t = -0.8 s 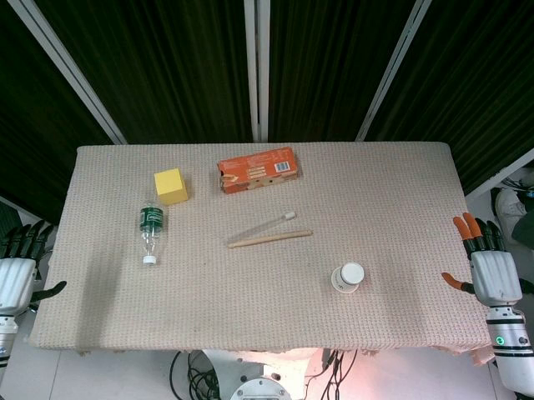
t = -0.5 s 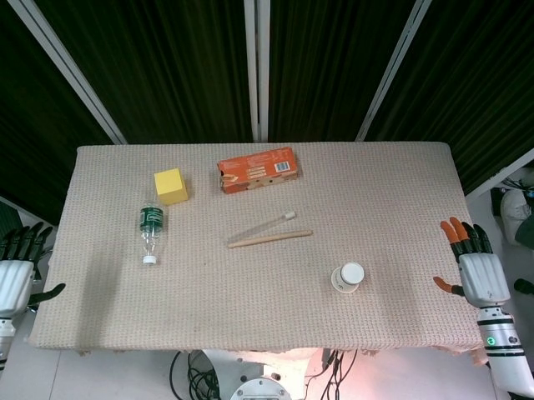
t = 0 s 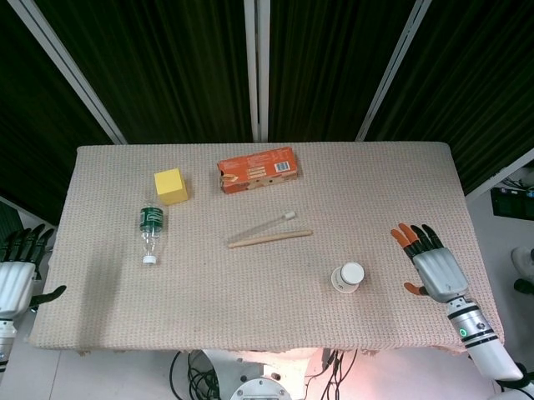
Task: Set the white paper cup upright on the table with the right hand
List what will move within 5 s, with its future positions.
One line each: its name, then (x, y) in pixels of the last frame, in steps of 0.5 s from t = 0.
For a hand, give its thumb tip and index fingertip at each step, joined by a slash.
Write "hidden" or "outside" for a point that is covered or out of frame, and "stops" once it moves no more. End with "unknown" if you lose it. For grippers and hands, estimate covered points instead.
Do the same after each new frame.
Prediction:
white paper cup: (347, 277) (347, 277) (347, 277) (346, 277) (347, 275) (352, 263) (356, 256) (358, 263) (363, 273) stops
right robot hand: (405, 284)/(392, 231) (368, 287)/(338, 241) (356, 289)/(326, 251) (351, 288)/(329, 261) (353, 285)/(338, 262) (358, 272)/(351, 250) (363, 265)/(362, 236) (367, 272)/(365, 221) (372, 283)/(360, 229) (380, 295)/(344, 253) (377, 290)/(343, 256)

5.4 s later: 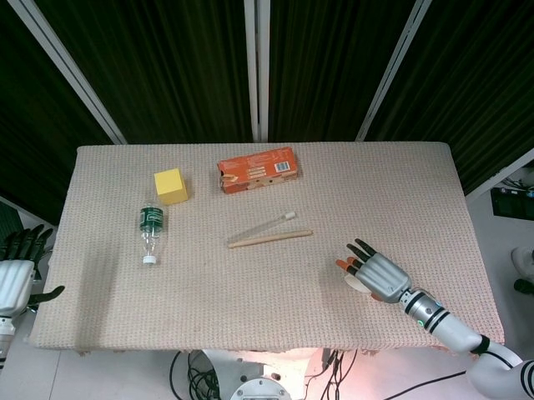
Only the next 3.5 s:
white paper cup: (362, 273) (363, 273) (361, 269) (353, 262) (356, 255) (356, 259) (352, 259) (349, 258)
right robot hand: (371, 294)/(336, 262) (369, 293)/(343, 269) (365, 288)/(346, 265) (353, 278)/(344, 252) (359, 267)/(355, 240) (358, 269)/(355, 244) (358, 271)/(353, 238) (359, 273)/(353, 230)

